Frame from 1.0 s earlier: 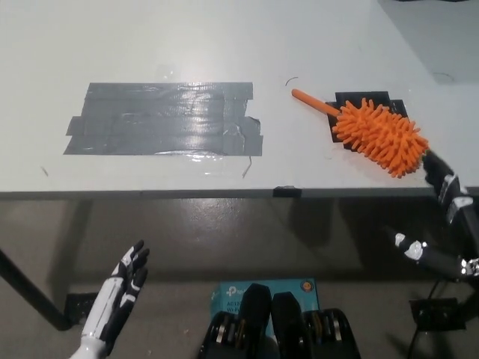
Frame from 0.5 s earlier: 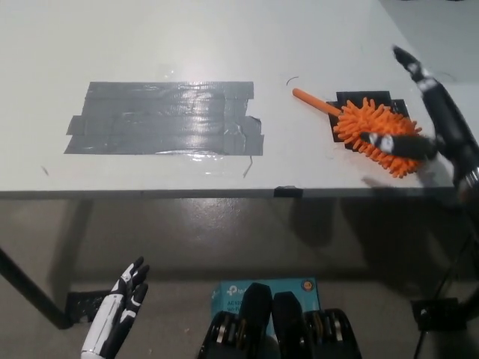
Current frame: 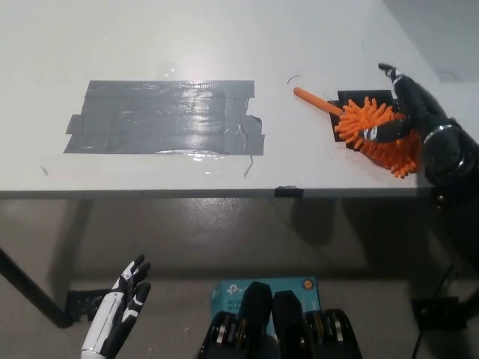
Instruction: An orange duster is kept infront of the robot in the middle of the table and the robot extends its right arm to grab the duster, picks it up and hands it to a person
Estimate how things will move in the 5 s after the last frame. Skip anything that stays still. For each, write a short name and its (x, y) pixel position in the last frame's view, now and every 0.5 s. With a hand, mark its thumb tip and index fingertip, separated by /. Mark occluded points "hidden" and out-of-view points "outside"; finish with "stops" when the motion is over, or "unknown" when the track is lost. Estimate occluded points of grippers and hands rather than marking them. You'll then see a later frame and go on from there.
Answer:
orange duster: (371, 132) (371, 132) (367, 130) (373, 120) (388, 121) (376, 124) (347, 128) (326, 154) (315, 153) (312, 133) (311, 118)
left robot hand: (147, 283)/(143, 255) (149, 282)/(144, 253) (152, 277)/(144, 248) (152, 272)/(146, 242) (153, 274)/(147, 244) (152, 272)/(147, 244) (152, 268)/(147, 239) (153, 263)/(148, 235) (154, 262)/(149, 233) (156, 257)/(150, 227) (159, 254)/(152, 222)
right robot hand: (359, 135)/(379, 65) (355, 157)/(384, 102) (363, 144)/(385, 96) (366, 129)/(384, 93) (385, 110)/(404, 93) (382, 109)/(395, 100) (358, 117)/(364, 113) (340, 149)/(338, 141) (332, 150)/(326, 142) (332, 132)/(320, 126) (330, 117)/(316, 113)

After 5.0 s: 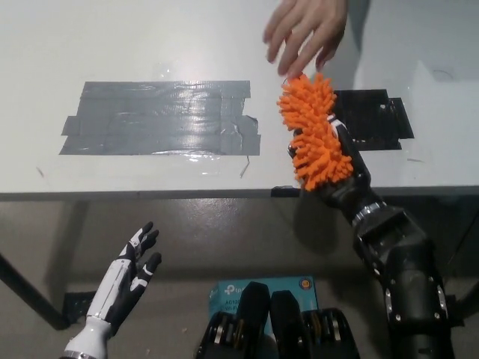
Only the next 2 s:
orange duster: (311, 118) (305, 117) (298, 81) (281, 6) hidden
left robot hand: (159, 254)/(152, 222) (159, 252)/(151, 221) (159, 250)/(151, 219) (160, 245)/(152, 214) (161, 244)/(153, 212)
right robot hand: (330, 117)/(316, 113) (321, 114)/(311, 111) (330, 105)/(308, 96) (345, 99)/(323, 101) (418, 141)/(396, 135)
human hand: (319, 67)/(290, 76) (304, 77)/(288, 82) (300, 58)/(286, 65) outside outside

